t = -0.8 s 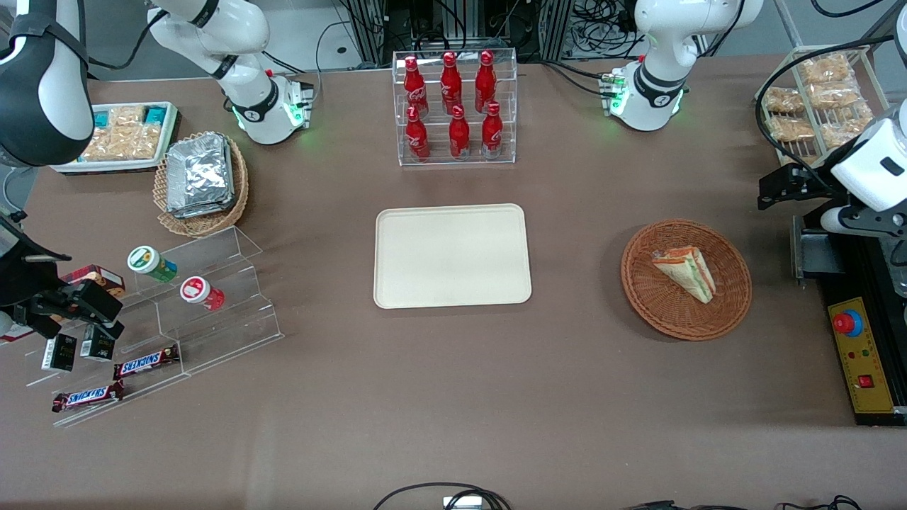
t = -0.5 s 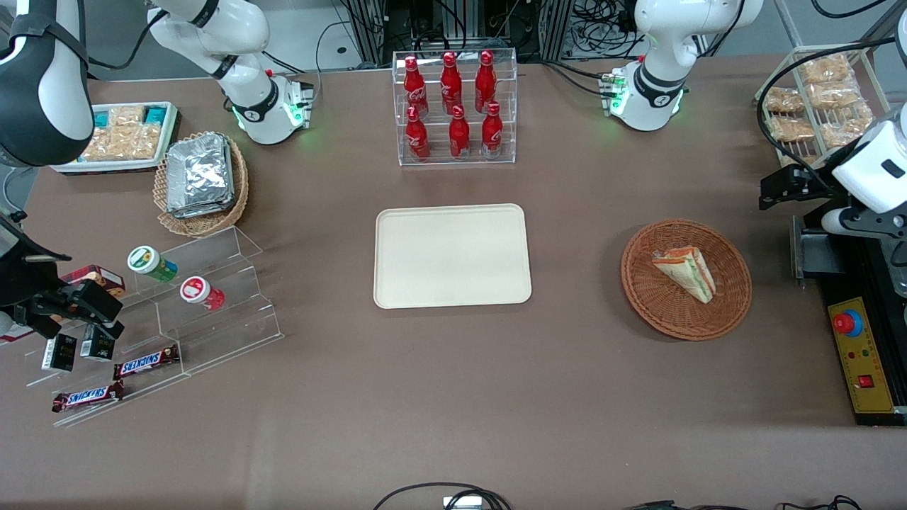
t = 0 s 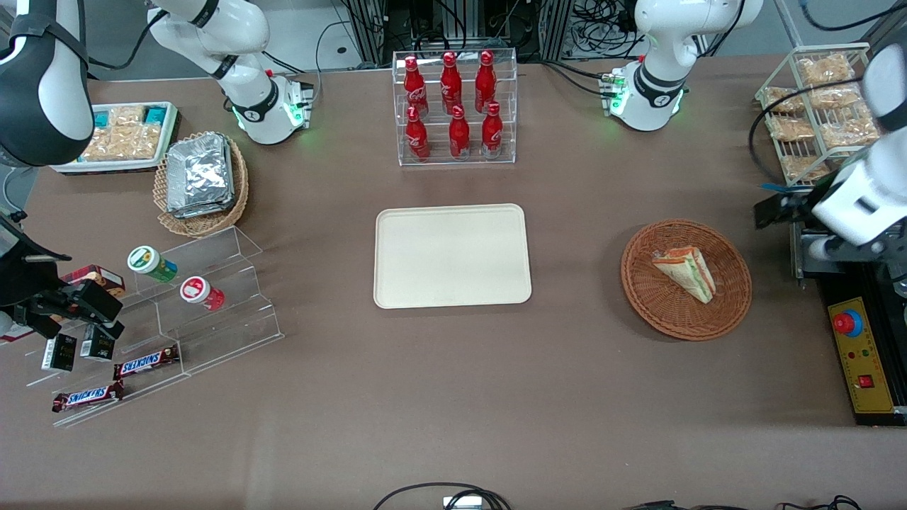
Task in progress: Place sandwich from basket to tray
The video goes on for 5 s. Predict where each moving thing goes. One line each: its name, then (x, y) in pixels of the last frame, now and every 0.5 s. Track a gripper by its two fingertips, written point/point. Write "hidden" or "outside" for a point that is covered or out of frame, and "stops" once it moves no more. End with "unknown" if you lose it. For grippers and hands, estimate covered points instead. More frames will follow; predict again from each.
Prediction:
wrapped triangular sandwich: (687, 272) (687, 272) (687, 272) (687, 272) (687, 272) (687, 272) (706, 267) (660, 265) (599, 263) (541, 252) (501, 243)
gripper: (760, 224)/(816, 224) (715, 257)/(760, 246) (692, 270)/(727, 252) (680, 272)/(711, 253) (672, 275)/(700, 256) (678, 271)/(689, 264) (702, 261)/(710, 257) (656, 259)/(665, 257) (589, 245)/(599, 244) (524, 223)/(533, 224) (494, 229)/(502, 230)

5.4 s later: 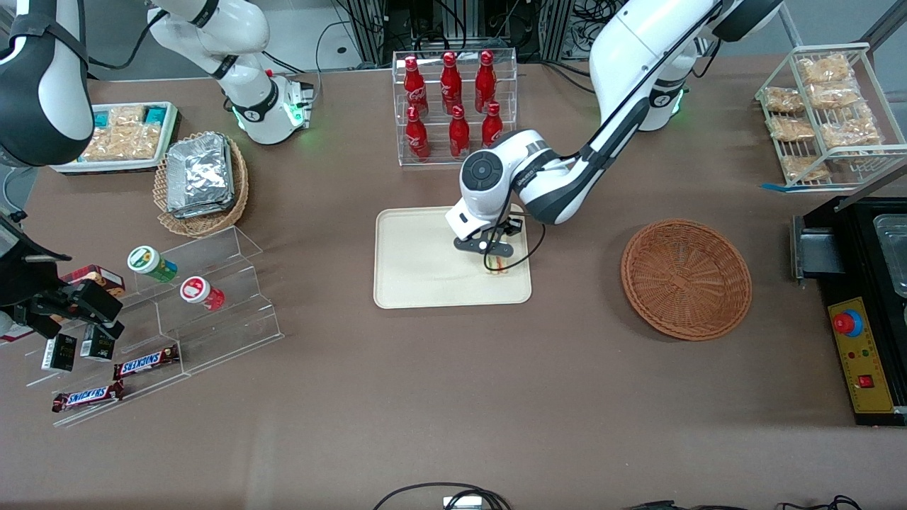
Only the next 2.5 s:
gripper: (490, 233)/(498, 234) (484, 233)/(502, 235) (489, 250)/(529, 250) (556, 275)/(601, 263) (618, 285)/(665, 270) (712, 249)/(768, 240)

